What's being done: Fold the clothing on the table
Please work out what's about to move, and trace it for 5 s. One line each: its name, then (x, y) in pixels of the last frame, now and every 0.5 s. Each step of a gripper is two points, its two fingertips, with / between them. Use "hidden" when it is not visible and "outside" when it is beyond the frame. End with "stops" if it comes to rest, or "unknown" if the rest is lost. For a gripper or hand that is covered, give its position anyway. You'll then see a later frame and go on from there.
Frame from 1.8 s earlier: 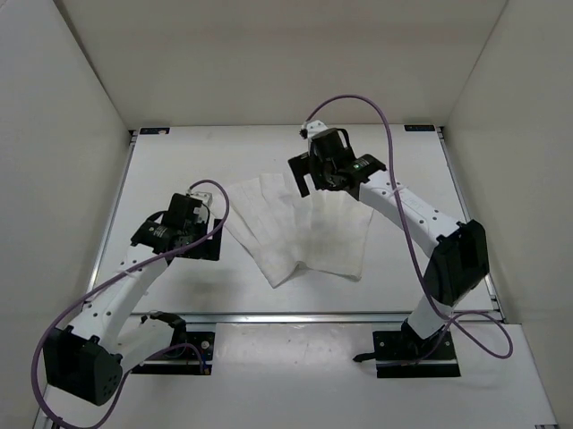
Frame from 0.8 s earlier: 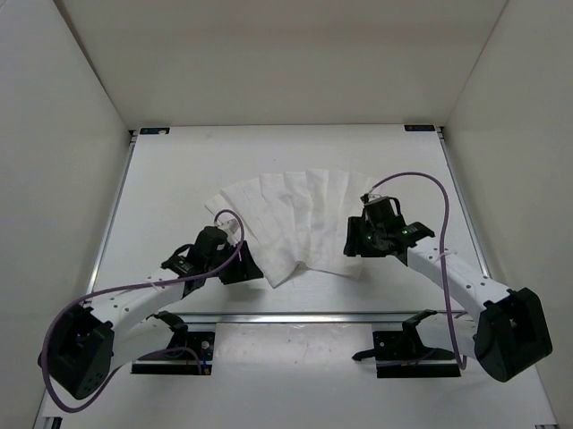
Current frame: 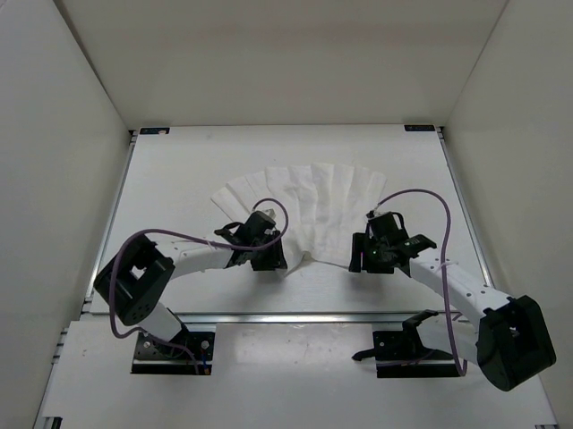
white pleated skirt: (303, 212) (308, 208) (303, 211) (297, 212) (293, 198) (289, 183) (287, 182) (292, 223) (300, 241) (299, 250) (292, 246)
left gripper: (286, 269)/(281, 245) (272, 261)/(275, 256) (261, 262)/(263, 258) (251, 257)/(253, 254) (243, 219)/(246, 216) (236, 181)/(239, 177) (231, 173)/(234, 169) (238, 260)/(240, 256) (240, 272)/(242, 268) (237, 255)/(239, 251) (233, 239)/(235, 235)
right gripper: (350, 271)/(354, 234) (352, 273)/(356, 237) (350, 262)/(352, 243) (349, 247)/(348, 243) (349, 209)/(348, 205) (349, 171)/(348, 167) (348, 164)/(346, 160) (346, 257)/(345, 253) (359, 273)/(357, 268) (366, 260)/(364, 255) (349, 228)/(346, 224)

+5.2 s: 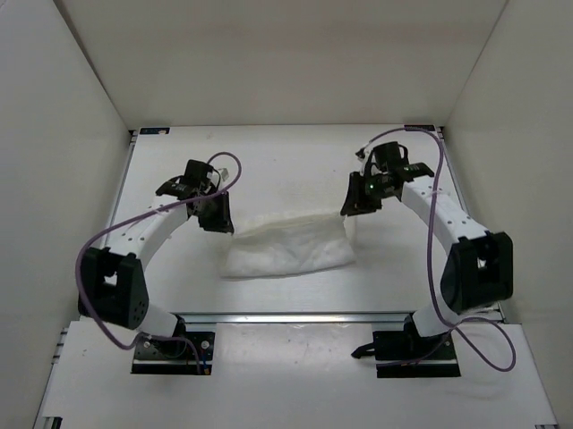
white pleated skirt: (289, 245) (287, 242) (287, 242) (289, 242) (299, 235) (314, 227) (320, 222) (316, 224) (310, 223) (306, 222) (303, 222)
left gripper: (231, 233)/(234, 230) (229, 224)/(224, 190) (234, 259)/(220, 225) (237, 270)/(223, 238) (252, 266)/(243, 244) (274, 257)/(272, 247) (286, 252)/(289, 249) (285, 252)/(288, 249) (281, 250)/(279, 244) (271, 244)/(253, 226) (260, 242)/(231, 216)
right gripper: (343, 216)/(340, 213) (352, 215)/(364, 181) (348, 255)/(371, 223) (345, 258)/(352, 246) (348, 242)/(349, 237) (354, 217)/(354, 213) (340, 212)/(338, 207) (295, 233)/(293, 229) (284, 240)/(283, 232) (277, 234)/(282, 209) (282, 223)/(297, 189)

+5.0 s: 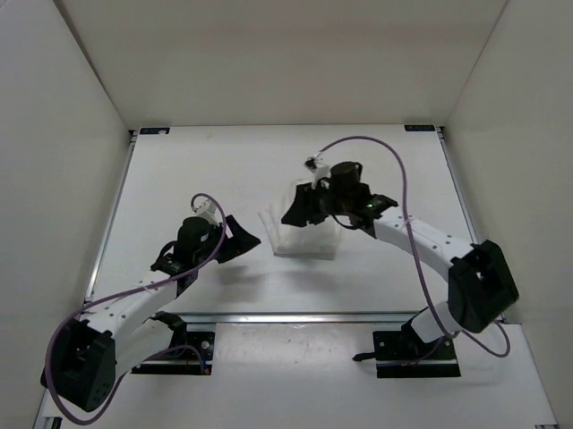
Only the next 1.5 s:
left gripper: (261, 241)/(231, 215) (256, 248)/(225, 222) (254, 254)/(230, 222) (243, 248)/(229, 211)
right gripper: (281, 223)/(297, 186) (302, 234)/(301, 230) (306, 225)/(304, 221) (328, 215)/(325, 211)

